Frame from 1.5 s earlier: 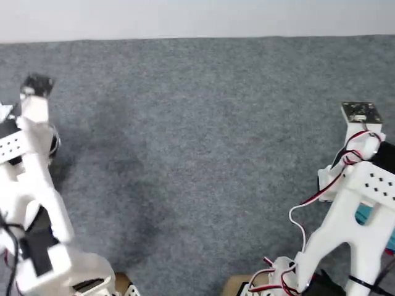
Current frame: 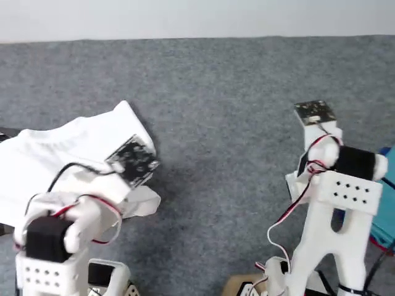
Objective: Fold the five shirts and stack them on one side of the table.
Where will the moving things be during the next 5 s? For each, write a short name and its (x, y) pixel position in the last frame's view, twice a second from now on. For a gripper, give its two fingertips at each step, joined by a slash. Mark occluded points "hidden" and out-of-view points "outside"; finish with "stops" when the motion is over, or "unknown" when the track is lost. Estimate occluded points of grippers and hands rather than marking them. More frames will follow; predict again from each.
white printed T-shirt: (75, 170) (68, 177) (60, 185) (60, 185) (59, 185) (58, 186) (58, 186) (59, 186) (59, 186) (59, 185) (59, 183)
left gripper: (113, 184)/(121, 193) (73, 202)/(81, 207) (33, 220)/(40, 221) (31, 220)/(39, 221) (26, 220)/(33, 220) (17, 218)/(24, 218) (22, 215)/(28, 215) (22, 215)/(29, 215) (20, 216)/(27, 216) (19, 208)/(25, 208) (17, 199)/(24, 199)
right gripper: (303, 185)/(315, 182) (260, 161)/(272, 156) (217, 137)/(228, 129) (172, 129)/(182, 118) (143, 127)/(152, 113) (126, 136)/(133, 118) (102, 159)/(104, 137) (93, 179)/(90, 155) (93, 178)/(91, 166) (99, 172)/(97, 157) (105, 167)/(103, 148)

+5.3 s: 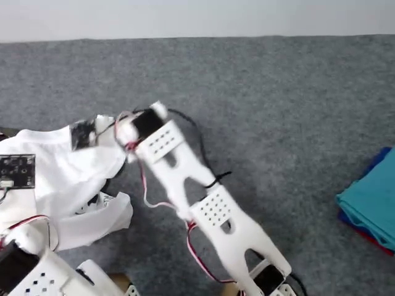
white printed T-shirt: (59, 182) (60, 184) (60, 184) (60, 183) (69, 176) (108, 160) (166, 128) (180, 81) (197, 95) (195, 131) (191, 149)
left gripper: (17, 194)/(23, 194) (13, 201)/(20, 201) (13, 201)/(20, 201) (13, 199)/(20, 199) (20, 184)/(27, 185) (65, 144)/(72, 147) (113, 82)/(120, 85) (102, 15)/(112, 16) (81, 1)/(94, 2) (96, 54)/(104, 57) (108, 99)/(114, 103)
right gripper: (108, 164)/(106, 142) (102, 177)/(99, 154) (100, 173)/(97, 159) (108, 162)/(107, 157) (150, 131)/(149, 126) (219, 98)/(220, 93) (276, 74)/(279, 69) (303, 63)/(307, 58) (362, 50)/(369, 43) (311, 80)/(315, 75) (278, 108)/(280, 103)

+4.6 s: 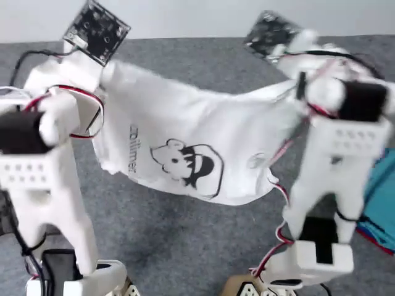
white printed T-shirt: (193, 138) (191, 151) (189, 164) (188, 175) (188, 174) (188, 174) (188, 173) (186, 173) stops
left gripper: (101, 67)/(107, 70) (110, 108)/(115, 111) (119, 149)/(123, 153) (126, 179)/(129, 184) (124, 170)/(127, 174) (119, 166)/(122, 170) (113, 162)/(117, 166) (100, 162)/(104, 165) (93, 165)/(98, 168) stops
right gripper: (296, 88)/(299, 83) (273, 112)/(276, 107) (251, 137)/(253, 132) (234, 156)/(235, 151) (237, 153)/(239, 148) (239, 152)/(241, 147) (240, 150)/(243, 145) (241, 154)/(248, 146) (238, 160)/(252, 149) (232, 170)/(251, 157) (226, 180)/(249, 167)

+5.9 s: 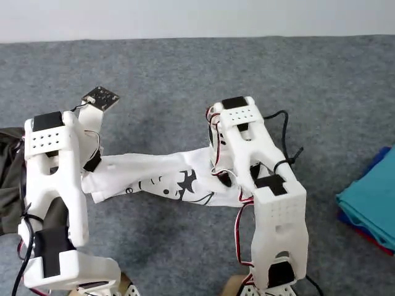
white printed T-shirt: (184, 175) (184, 175) (184, 175) (184, 175) (185, 173) (185, 167) stops
left gripper: (94, 166)/(98, 170) (94, 166)/(98, 170) (94, 166)/(98, 170) (94, 166)/(98, 170) (92, 162)/(96, 165) (93, 153)/(98, 156) (100, 149)/(104, 152) stops
right gripper: (230, 187)/(253, 174) (226, 174)/(248, 162) (225, 176)/(247, 164) (225, 183)/(246, 170) (231, 171)/(240, 166) (246, 150)/(253, 147) (260, 144)/(270, 139) (257, 146)/(274, 138) (248, 152)/(268, 147) (250, 153)/(266, 144) (252, 154)/(263, 140)

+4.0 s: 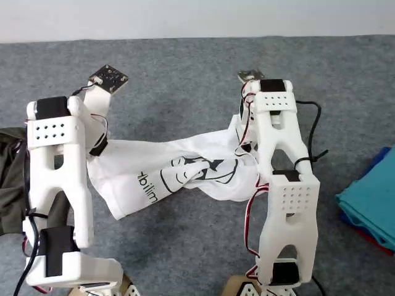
white printed T-shirt: (183, 166) (183, 166) (183, 166) (183, 166) (183, 167) (183, 167) (183, 167) (184, 166) (188, 158) (200, 154) (213, 168)
left gripper: (99, 146)/(104, 149) (100, 146)/(105, 149) (101, 147)/(106, 150) (102, 148)/(107, 151) (103, 150)/(107, 153) (103, 153)/(107, 156) (103, 153)/(107, 156) (103, 152)/(107, 155) (105, 131)/(110, 135) (98, 103)/(104, 106) (68, 100)/(77, 104)
right gripper: (248, 152)/(268, 147) (250, 153)/(266, 144) (252, 154)/(263, 140) (254, 155)/(261, 136) (244, 160)/(248, 139) (233, 158)/(236, 141) (233, 147)/(235, 139) (234, 130)/(236, 125) (254, 102)/(257, 97) (281, 83)/(285, 79) outside

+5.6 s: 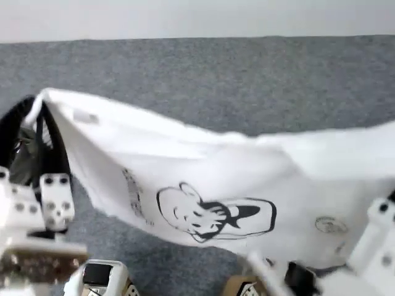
white printed T-shirt: (228, 185) (231, 185) (233, 181) (231, 162) (229, 143) (225, 146) (220, 155) (220, 155) (221, 157) (223, 163) (224, 171)
left gripper: (33, 97)/(44, 101) (52, 113)/(62, 116) (71, 119)/(81, 122) (94, 89)/(102, 92) (116, 59)/(124, 61) (129, 59)/(136, 61) (139, 67)/(144, 70) (142, 99)/(147, 102) (139, 122)/(143, 126) (132, 158)/(135, 163) (125, 205)/(126, 210)
right gripper: outside outside outside outside (355, 43)/(360, 43) (347, 52)/(362, 47) (337, 62)/(363, 51) (302, 103)/(328, 90) (286, 122)/(309, 112) (277, 124)/(298, 114) (265, 118)/(285, 107)

